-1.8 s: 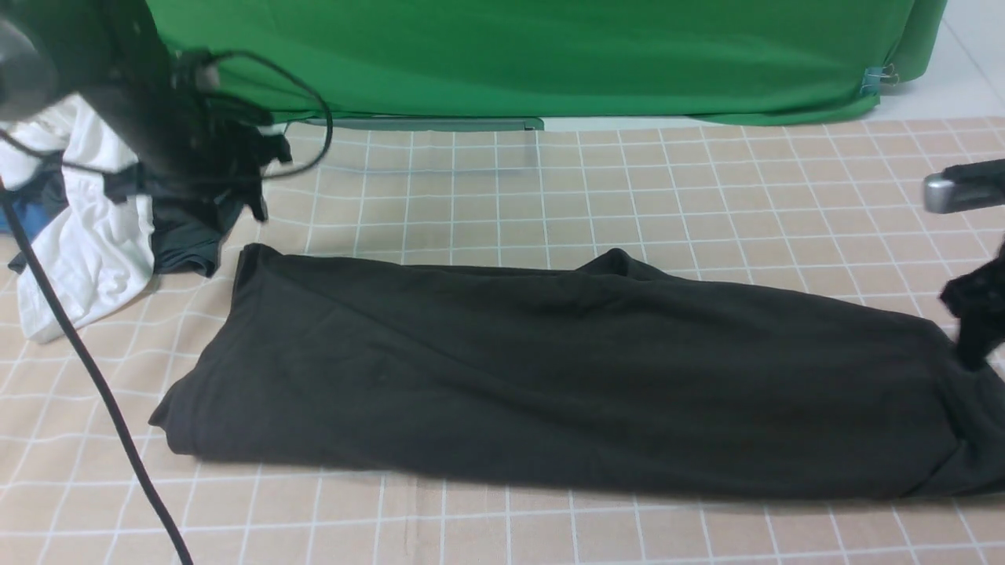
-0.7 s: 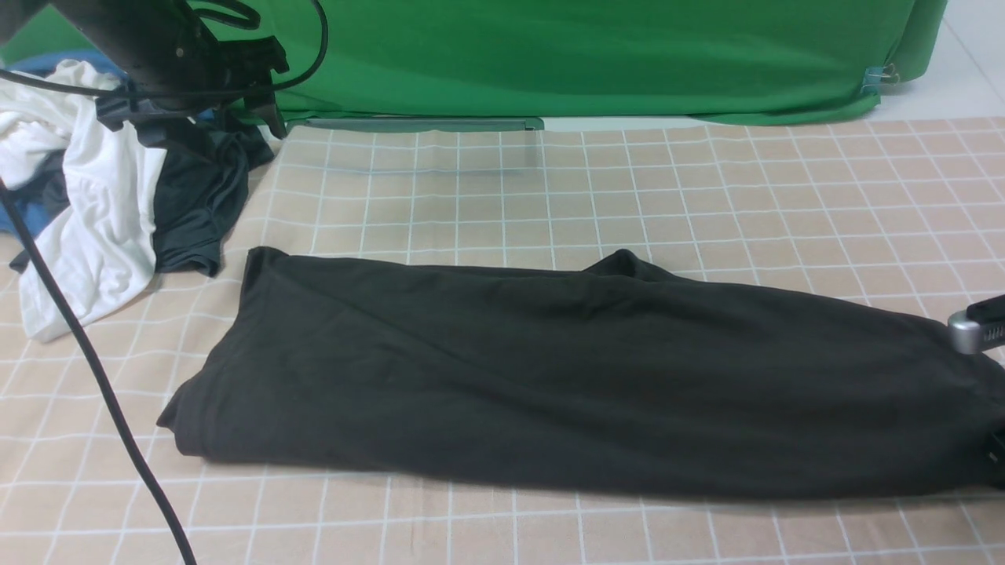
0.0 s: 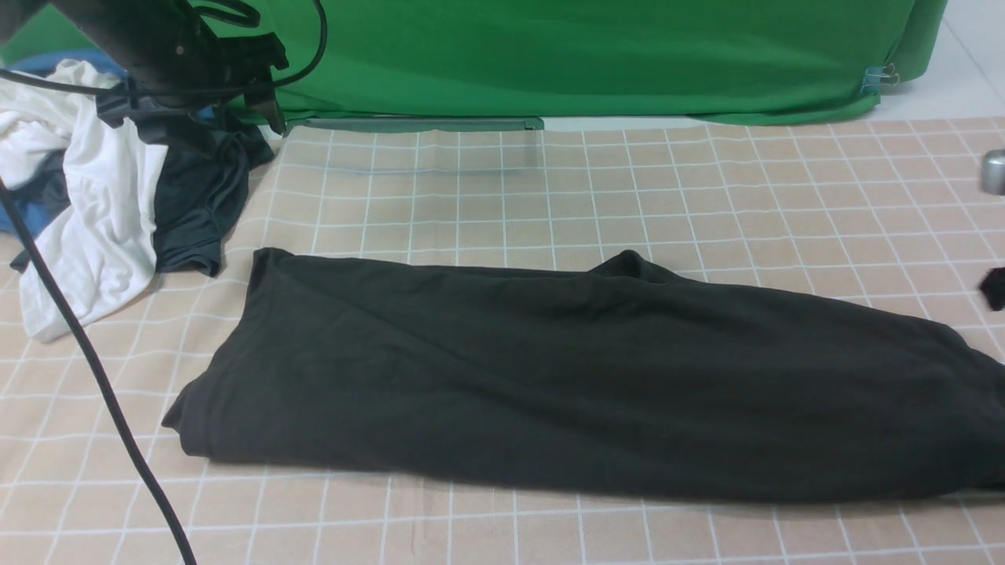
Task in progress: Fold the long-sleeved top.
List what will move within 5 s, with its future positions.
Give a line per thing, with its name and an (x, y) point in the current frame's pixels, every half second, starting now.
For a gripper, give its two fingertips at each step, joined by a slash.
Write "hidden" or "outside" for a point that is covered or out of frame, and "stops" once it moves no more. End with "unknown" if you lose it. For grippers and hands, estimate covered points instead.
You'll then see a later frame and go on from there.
dark grey long-sleeved top: (575, 378) (575, 378) (575, 378) (575, 378) (579, 378) (600, 379) (622, 379) (598, 379) (529, 374) (503, 376) (482, 380)
robot's left gripper: (217, 144)/(277, 126) (217, 140)/(277, 122) (217, 135)/(277, 117) (217, 134)/(277, 116) (218, 124)/(277, 106) (219, 123)/(277, 104) (205, 87)/(256, 72) (239, 2)/(240, 2) outside stops
robot's right gripper: outside outside outside (979, 416)/outside (956, 435)/outside (958, 435)/(971, 434) outside (757, 257)/(771, 255) (515, 252)/(529, 251) (371, 268)/(387, 266) (281, 334)/(307, 330)

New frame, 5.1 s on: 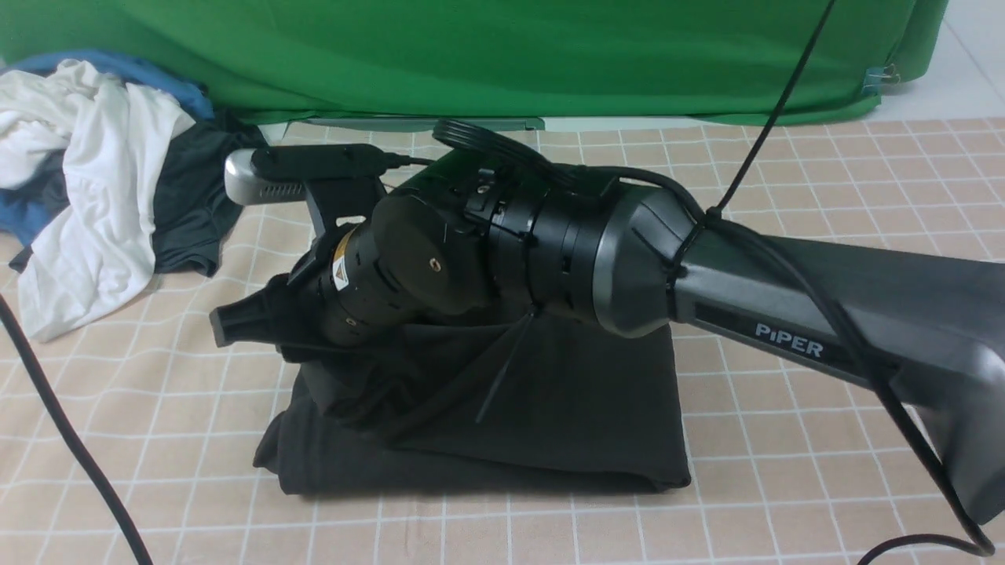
robot's left gripper: outside outside outside (239, 50)/(241, 49) (322, 380)/(337, 379) (315, 344)/(373, 360) (324, 329)/(366, 346) (323, 359)/(361, 377) (323, 389)/(325, 390) (268, 348)/(270, 348) (369, 323)/(395, 329)
robot's right gripper: (274, 338)/(309, 333) (365, 293)/(397, 282) (292, 409)/(296, 408) (503, 216)/(507, 213) (714, 225)/(718, 222) (712, 237)/(716, 235) (695, 219)/(699, 216) stops

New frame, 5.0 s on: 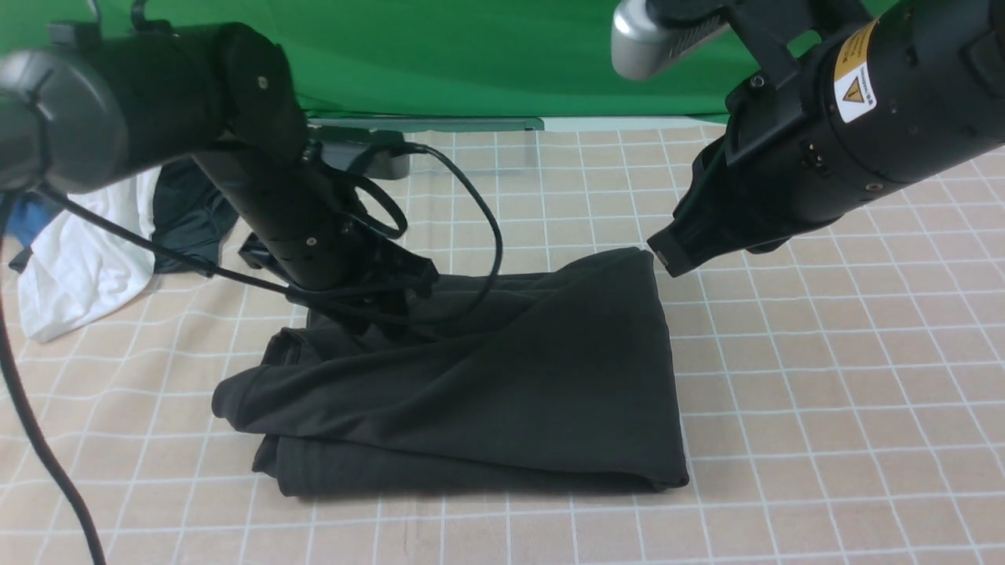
robot's left gripper: (369, 323)/(395, 329) (359, 347)/(405, 362) (370, 372)/(393, 379) (334, 361)/(336, 362) (361, 359)/(373, 361) (344, 340)/(395, 345) (380, 364)/(426, 377) (408, 388)/(411, 389) (364, 329)/(366, 329) (367, 294)/(369, 294) (337, 204)/(355, 201)
robot's right gripper: (691, 220)/(695, 218) (688, 223)/(692, 221) (687, 222)/(690, 220) (687, 222)/(690, 220) (686, 222)/(690, 220) (685, 220)/(688, 218) (681, 216)/(685, 214) (681, 215)/(684, 213) (678, 211)/(681, 209) (675, 208)/(679, 206) (705, 250)/(709, 248)

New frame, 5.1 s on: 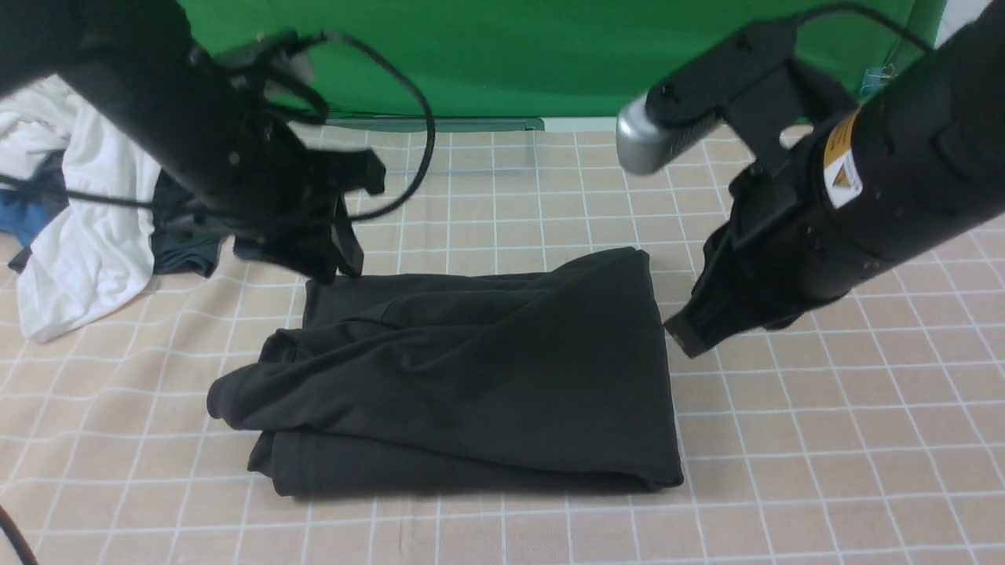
robot's left gripper: (335, 259)/(353, 256) (316, 411)/(334, 408) (312, 282)/(332, 278) (207, 135)/(233, 130) (183, 122)/(210, 116) (183, 129)/(210, 123) (180, 133)/(207, 128) (177, 135)/(197, 133) (172, 127)/(174, 127) (70, 290)/(73, 290) (46, 321)/(49, 321)
robot's right gripper: (710, 296)/(713, 293) (648, 448)/(651, 446) (653, 466)/(656, 464) (708, 393)/(712, 391) (995, 268)/(999, 265) (902, 316)/(907, 311) (899, 319)/(908, 309) outside outside stops

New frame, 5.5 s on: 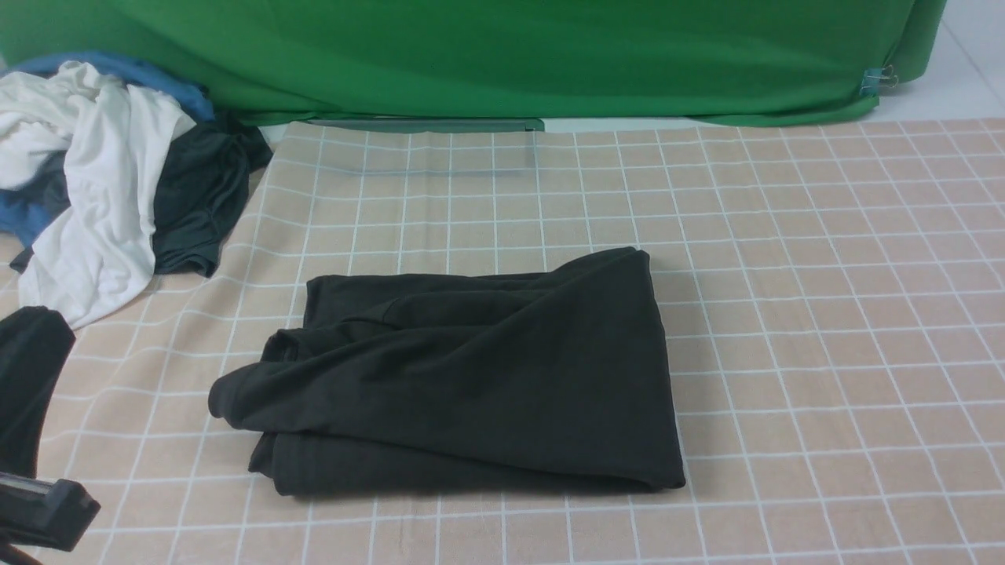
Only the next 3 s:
robot's left gripper: (42, 325)/(45, 325) (5, 395)/(7, 395) (38, 474)/(41, 473) (45, 489)/(48, 489) stops

